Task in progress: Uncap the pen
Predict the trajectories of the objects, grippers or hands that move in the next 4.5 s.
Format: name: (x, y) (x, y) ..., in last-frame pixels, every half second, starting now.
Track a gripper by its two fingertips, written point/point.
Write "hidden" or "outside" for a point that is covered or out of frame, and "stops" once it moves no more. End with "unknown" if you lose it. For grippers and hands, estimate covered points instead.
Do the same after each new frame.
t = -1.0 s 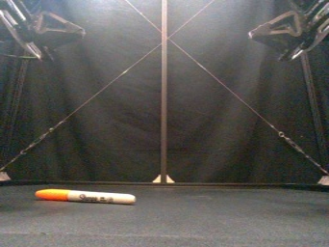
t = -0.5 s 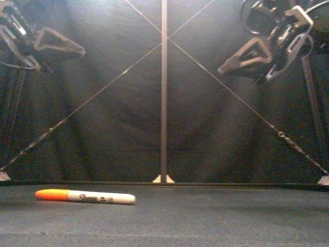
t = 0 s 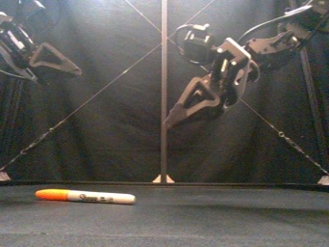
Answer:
orange-capped Sharpie marker: (85, 197) (85, 197) (85, 197) (78, 197) (116, 156) (120, 144) (123, 132) (127, 122) (130, 120) (133, 109)
robot's left gripper: (73, 65)/(73, 65) (70, 71)/(70, 71) (69, 72)/(69, 72) (69, 73)/(69, 73) (75, 71)/(72, 66) (96, 88)/(88, 74) (98, 106)/(90, 91) (102, 119)/(95, 106) (103, 117)/(100, 110) (103, 112)/(100, 105)
robot's right gripper: (168, 109)/(168, 109) (125, 138)/(132, 151) (109, 175)/(118, 182) (111, 184)/(116, 187) (144, 138)/(145, 143) (149, 113)/(150, 119) (150, 109)/(150, 115) (150, 109)/(150, 115) (153, 110)/(153, 115) (166, 104)/(166, 110)

